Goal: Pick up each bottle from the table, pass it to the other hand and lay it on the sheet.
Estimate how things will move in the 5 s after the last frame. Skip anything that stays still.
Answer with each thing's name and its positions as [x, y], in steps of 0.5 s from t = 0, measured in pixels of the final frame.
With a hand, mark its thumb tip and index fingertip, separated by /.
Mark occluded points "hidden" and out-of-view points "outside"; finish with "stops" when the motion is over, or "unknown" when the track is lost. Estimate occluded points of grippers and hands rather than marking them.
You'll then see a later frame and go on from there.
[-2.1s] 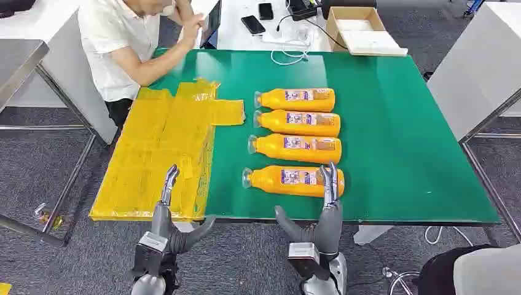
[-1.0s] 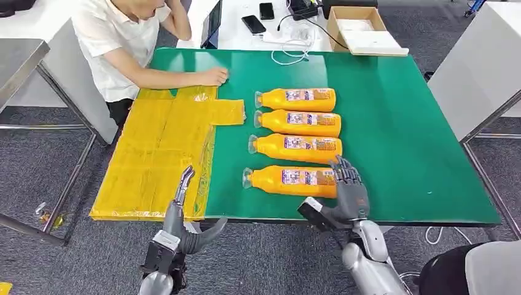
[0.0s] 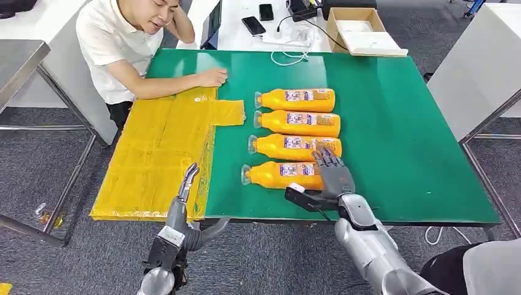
orange detergent bottle: [294, 175] [287, 174] [281, 173] [269, 171] [220, 184] [188, 196] [173, 193] [170, 178] [177, 170] [182, 167] [184, 166]
left robot hand: [228, 218]/[196, 164] [222, 213]/[190, 167] [215, 207]/[184, 170] [221, 213]/[202, 174] [227, 213]/[208, 171] [220, 209]/[204, 170] [208, 202]/[191, 173] [192, 192]/[170, 164] [183, 184]/[170, 153] [187, 181]/[183, 146] [190, 182]/[185, 139]
right robot hand: [303, 191]/[314, 152] [301, 195]/[309, 159] [300, 200]/[304, 166] [287, 199]/[292, 164] [247, 208]/[244, 172] [225, 219]/[215, 181] [219, 235]/[211, 186] [215, 252]/[206, 196] [212, 258]/[199, 199] [212, 258]/[196, 196] [216, 255]/[201, 193]
middle human hand (seated person's left): [172, 12]/[168, 2] [171, 13]/[168, 2] [171, 14]/[168, 2] [172, 12]/[168, 2] [172, 11]/[168, 2] [171, 11]/[168, 2] [167, 7]/[164, 1] [152, 11]/[154, 15] [147, 37]/[148, 49] [149, 51]/[148, 64] [151, 50]/[150, 63]
human hand (operator) on the right: outside outside outside outside outside outside outside [472, 147]/[446, 154] [450, 132]/[426, 140] [462, 118]/[441, 130] [498, 112]/[480, 129]

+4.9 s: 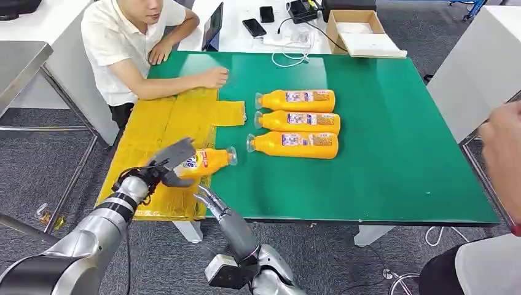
orange detergent bottle: [184, 165] [183, 166] [183, 167] [182, 168] [176, 134] [176, 87] [178, 85] stops
orange detergent bottle: [294, 144] [296, 156] [298, 167] [299, 174] [299, 174] [298, 174] [295, 173] [292, 172] [267, 170] [233, 171] [212, 179]
left robot hand: [194, 182]/[192, 139] [175, 182]/[154, 139] [156, 182]/[116, 139] [139, 183]/[91, 137] [146, 187]/[88, 143] [154, 185]/[100, 140] [161, 181]/[112, 134] [169, 177]/[124, 129] [190, 192]/[159, 151] [201, 200]/[175, 159] [201, 200]/[179, 156]
right robot hand: [212, 258]/[195, 195] [231, 244]/[226, 187] [250, 230]/[257, 178] [277, 215]/[285, 169] [302, 205]/[305, 162] [313, 195]/[317, 154] [313, 192]/[318, 155] [313, 190]/[318, 156] [289, 196]/[296, 163] [260, 200]/[265, 165] [242, 206]/[242, 171]
human hand (seated person's right) on the left: [223, 69]/[228, 74] [236, 103]/[241, 112] [249, 137]/[254, 150] [250, 154]/[247, 172] [207, 124]/[209, 140] [209, 85]/[210, 96] [213, 94]/[215, 103] [217, 103]/[219, 109] stops
human hand (operator) on the right: [498, 112]/[480, 129] outside outside outside outside [508, 68]/[514, 53] [507, 71]/[503, 64] [507, 74]/[493, 75] outside outside outside

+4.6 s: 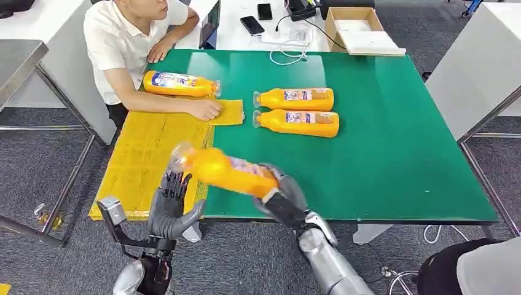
orange detergent bottle: [226, 172] [208, 180] [189, 189] [182, 189] [178, 186] [173, 176] [167, 156] [173, 167] [173, 173] stops
left robot hand: [203, 200]/[177, 159] [201, 200]/[179, 156] [199, 199]/[182, 152] [198, 196]/[173, 158] [197, 193]/[162, 165] [193, 184]/[162, 159] [184, 169]/[179, 134] [191, 179]/[193, 147] [200, 183]/[199, 149] [214, 180]/[209, 139] [201, 169]/[176, 132]
right robot hand: [255, 200]/[259, 165] [239, 208]/[237, 173] [223, 215]/[216, 181] [218, 223]/[215, 183] [215, 231]/[220, 183] [214, 239]/[223, 187] [215, 246]/[223, 195] [207, 247]/[219, 193] [205, 254]/[217, 193] [206, 264]/[215, 195] [218, 264]/[218, 198]
human hand (seated person's right) on the left: [219, 103]/[221, 109] [219, 103]/[221, 109] [220, 103]/[221, 109] [220, 103]/[221, 109] [220, 103]/[221, 109] [219, 103]/[221, 109] [218, 103]/[220, 109] [218, 103]/[219, 109] [218, 102]/[219, 109] [226, 101]/[228, 109] [260, 110]/[263, 124]
human hand (operator) on the right: outside outside outside outside outside outside [456, 95]/[435, 105] [450, 100]/[430, 110] [476, 92]/[455, 103] outside outside

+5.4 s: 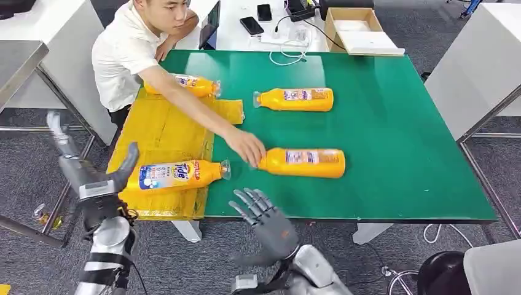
orange detergent bottle: [176, 175] [176, 175] [176, 150] [178, 109] [178, 103] stops
orange detergent bottle: [299, 162] [297, 172] [297, 173] [295, 169] [291, 166] [292, 166] [293, 163] [295, 163] [285, 161] [260, 165] [229, 174]
left robot hand: [134, 144]/[51, 113] [113, 152]/[20, 121] [129, 168]/[43, 131] [150, 167]/[73, 123] [158, 160]/[86, 112] [161, 160]/[91, 111] [165, 159]/[98, 109] [169, 157]/[108, 106] [176, 159]/[130, 114] [186, 169]/[154, 126] [199, 184]/[174, 137]
right robot hand: [232, 259]/[230, 203] [297, 208]/[293, 166] [331, 193]/[336, 152] [326, 187]/[333, 145] [309, 182]/[311, 143] [306, 182]/[308, 149] [307, 181]/[311, 150] [311, 182]/[313, 153] [303, 184]/[307, 155] [282, 190]/[285, 158] [255, 200]/[256, 163]
human hand (seated person's right) on the left: [263, 148]/[264, 161] [248, 150]/[244, 165] [207, 142]/[211, 154] [203, 102]/[208, 115] [201, 104]/[205, 116] [199, 129]/[199, 134] [197, 130]/[198, 135] stops
human hand (operator) on the right: outside outside [502, 62]/[502, 47] [485, 74]/[473, 64] [474, 95]/[467, 83] [467, 111]/[468, 92] [471, 112]/[471, 93] outside outside outside outside

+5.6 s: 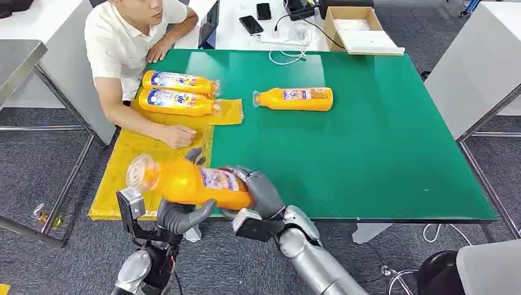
orange detergent bottle: [192, 184] [191, 184] [189, 184] [166, 167] [150, 150] [156, 157] [166, 166] [172, 168] stops
orange detergent bottle: [296, 99] [296, 99] [296, 99] [296, 99] [296, 99] [296, 99] [296, 99] [296, 99] [296, 100] [297, 101] [292, 173]
left robot hand: [213, 201]/[199, 149] [213, 199]/[197, 155] [213, 198]/[196, 160] [191, 174]/[158, 147] [168, 161]/[134, 133] [170, 169]/[156, 138] [186, 177]/[181, 144] [200, 181]/[194, 141] [197, 174]/[181, 131] [166, 154]/[130, 109] [179, 196]/[144, 139]
right robot hand: [223, 212]/[221, 168] [218, 215]/[211, 166] [213, 219]/[202, 164] [198, 250]/[186, 184] [194, 270]/[177, 199] [195, 276]/[173, 206] [193, 280]/[171, 208] [193, 283]/[171, 210] [193, 287]/[172, 213] [195, 292]/[177, 218] [221, 245]/[240, 204]
human hand (seated person's right) on the left: [194, 130]/[195, 136] [185, 124]/[187, 130] [176, 119]/[180, 124] [162, 110]/[166, 115] [160, 94]/[164, 98] [161, 85]/[166, 89] [160, 87]/[165, 92] [161, 93]/[166, 98] [191, 97]/[194, 104] [267, 96]/[263, 109] [252, 155]/[253, 169]

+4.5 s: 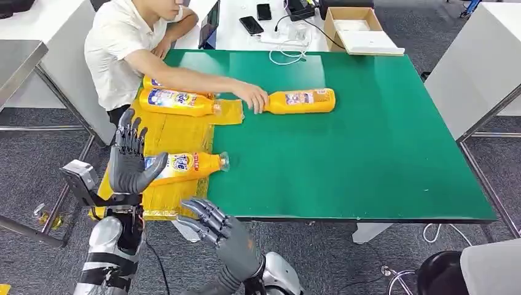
orange detergent bottle: [176, 168] [176, 168] [176, 168] [175, 150] [174, 123] stops
orange detergent bottle: [297, 101] [292, 173] [294, 174] [294, 174] [294, 174] [294, 172] [296, 169] [286, 165] [254, 170] [221, 179] [187, 188]
left robot hand: [166, 154]/[130, 109] [179, 196]/[144, 139] [173, 206]/[136, 147] [175, 205]/[140, 146] [182, 195]/[149, 143] [186, 187]/[154, 144] [189, 192]/[157, 146] [186, 198]/[158, 154] [185, 203]/[161, 163] [192, 204]/[169, 161] [200, 206]/[177, 159]
right robot hand: [195, 292]/[177, 218] [221, 245]/[240, 204] [292, 204]/[304, 161] [310, 197]/[316, 153] [308, 200]/[309, 155] [303, 196]/[304, 155] [303, 187]/[307, 155] [298, 187]/[303, 159] [274, 195]/[278, 164] [245, 203]/[246, 169] [217, 212]/[215, 174]
human hand (seated person's right) on the left: [267, 96]/[263, 109] [252, 155]/[253, 169] [253, 151]/[251, 169] [216, 135]/[216, 156] [176, 72]/[180, 80] [153, 13]/[160, 14] [182, 37]/[189, 41] [185, 46]/[191, 51] [178, 45]/[184, 51] stops
human hand (operator) on the right: outside outside outside [511, 84]/[490, 74] [495, 96]/[480, 85] [485, 106]/[484, 88] [485, 107]/[488, 88] [490, 103]/[493, 86] outside outside outside

